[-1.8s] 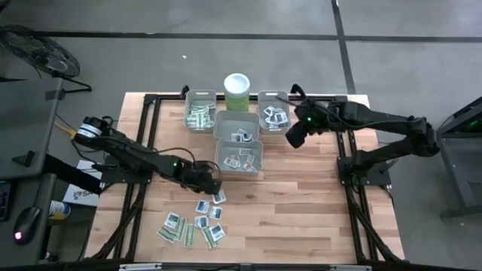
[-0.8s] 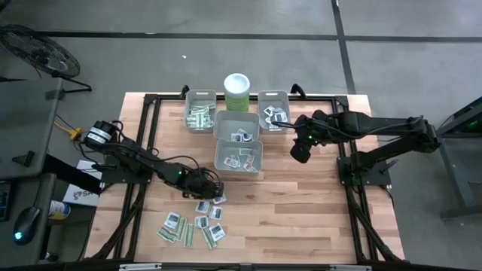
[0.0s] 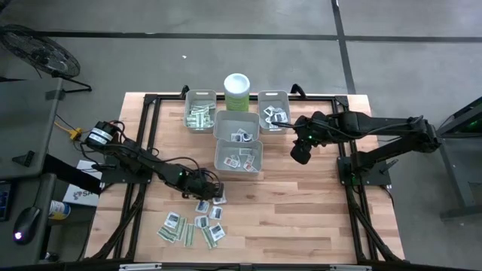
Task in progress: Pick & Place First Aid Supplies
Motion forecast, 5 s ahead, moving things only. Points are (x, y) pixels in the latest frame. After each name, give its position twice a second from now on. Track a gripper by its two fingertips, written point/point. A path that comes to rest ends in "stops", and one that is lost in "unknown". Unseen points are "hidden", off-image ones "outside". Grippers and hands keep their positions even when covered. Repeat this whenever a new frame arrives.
white square sachet: (219, 197) (230, 191) (242, 169) (248, 151) (249, 149) (251, 148) (253, 146) (261, 139) (274, 121) (275, 114) (271, 117)
robot's left gripper: (214, 195)/(214, 195) (223, 190)/(223, 190) (240, 163)/(240, 163) (245, 147)/(245, 147) (246, 145)/(246, 145) (246, 145)/(246, 145) (245, 144)/(247, 147) (229, 129)/(237, 140) (207, 126)/(216, 135) (196, 134)/(205, 142) (195, 139)/(204, 146)
robot's right gripper: (294, 142)/(298, 136) (290, 147)/(293, 141) (274, 158)/(275, 150) (263, 155)/(263, 147) (253, 154)/(254, 146) (254, 148)/(255, 147) (255, 149)/(255, 149) (264, 140)/(264, 140) (280, 119)/(280, 119) (281, 109)/(281, 109) (281, 113)/(281, 112)

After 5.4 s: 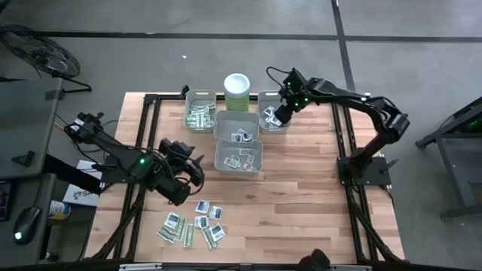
white sachet with blue label: (203, 206) (203, 206) (203, 206) (203, 206) (203, 206) (203, 206) (203, 206) (203, 206) (203, 206) (211, 201) (220, 175)
robot's left gripper: (195, 147)/(204, 154) (197, 173)/(203, 179) (195, 184)/(200, 191) (191, 194)/(197, 199) (191, 197)/(197, 202) (192, 199)/(198, 205) (195, 203)/(201, 207) (196, 203)/(201, 206) (199, 203)/(199, 203) (207, 197)/(207, 197) (220, 163)/(220, 163)
robot's right gripper: (279, 114)/(284, 109) (283, 110)/(288, 104) (277, 134)/(280, 127) (275, 146)/(279, 138) (274, 148)/(278, 141) (274, 149)/(278, 141) (274, 149)/(278, 142) (274, 149)/(278, 142) (274, 150)/(278, 142) (277, 151)/(281, 143) (278, 145)/(282, 137)

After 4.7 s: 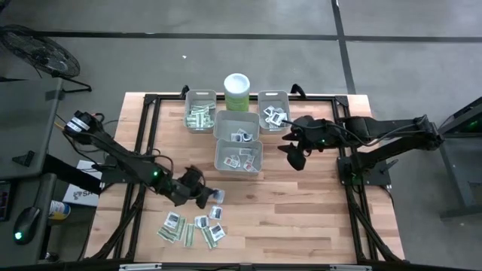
white sachet with blue label: (218, 196) (223, 157) (226, 133) stops
robot's left gripper: (214, 192)/(214, 192) (223, 145)/(223, 145) (221, 128)/(221, 128) (224, 129)/(224, 129) (222, 126)/(224, 127) (210, 155)/(212, 159) (191, 193)/(191, 198) (189, 206)/(187, 215) (189, 214)/(186, 223) (186, 215)/(183, 224) (183, 219)/(180, 226)

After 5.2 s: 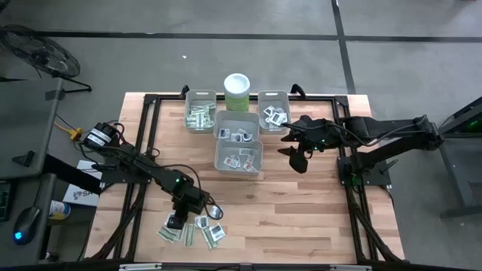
green wrapped bandage: (180, 229) (180, 230) (179, 231) (187, 203) (195, 175) (201, 146) (199, 121) (201, 112) stops
robot's left gripper: (185, 219)/(182, 226) (184, 220)/(183, 223) (183, 222)/(183, 222) (183, 221)/(183, 221) (194, 195)/(194, 195) (194, 144)/(194, 144) (189, 120)/(189, 120) (193, 111)/(193, 111) (193, 114)/(197, 117) (187, 112)/(193, 116) (188, 127)/(194, 130)
robot's right gripper: (278, 151)/(281, 141) (278, 151)/(281, 141) (278, 151)/(281, 141) (278, 151)/(281, 141) (278, 150)/(281, 140) (278, 149)/(281, 139) (278, 146)/(281, 136) (278, 143)/(282, 134) (278, 143)/(282, 134) (276, 149)/(279, 139) (248, 175)/(247, 165)

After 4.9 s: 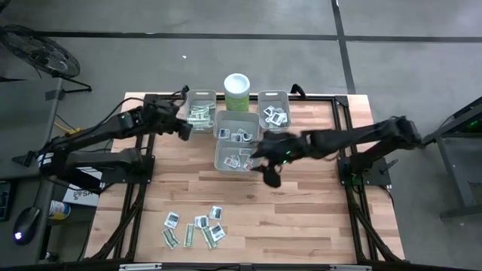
small white sachet: (215, 213) (215, 213) (215, 213) (215, 213) (217, 213) (219, 212) (221, 212) (221, 212) (222, 212) (223, 208) (225, 206)
robot's left gripper: (187, 122)/(193, 125) (193, 155)/(198, 159) (196, 190)/(201, 193) (207, 210)/(214, 210) (209, 215)/(216, 215) (211, 210)/(218, 211) (212, 210)/(218, 211) (212, 210)/(218, 211) (213, 209)/(218, 210) (216, 208)/(216, 208) (219, 204)/(219, 204)
robot's right gripper: (251, 169)/(251, 158) (246, 184)/(244, 173) (236, 195)/(233, 184) (239, 197)/(236, 187) (244, 200)/(240, 190) (246, 203)/(242, 193) (246, 205)/(244, 197) (245, 200)/(245, 200) (245, 203)/(245, 203) (247, 206)/(247, 206) (247, 208)/(247, 208)

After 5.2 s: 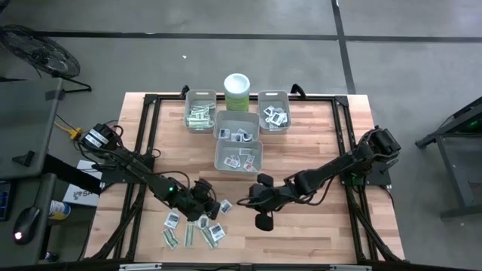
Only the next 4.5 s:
robot's right gripper: (247, 207)/(247, 207) (243, 207)/(243, 207) (228, 208)/(228, 208) (228, 208)/(228, 208) (228, 206)/(228, 206) (225, 211)/(225, 211) (229, 212)/(229, 212) stops

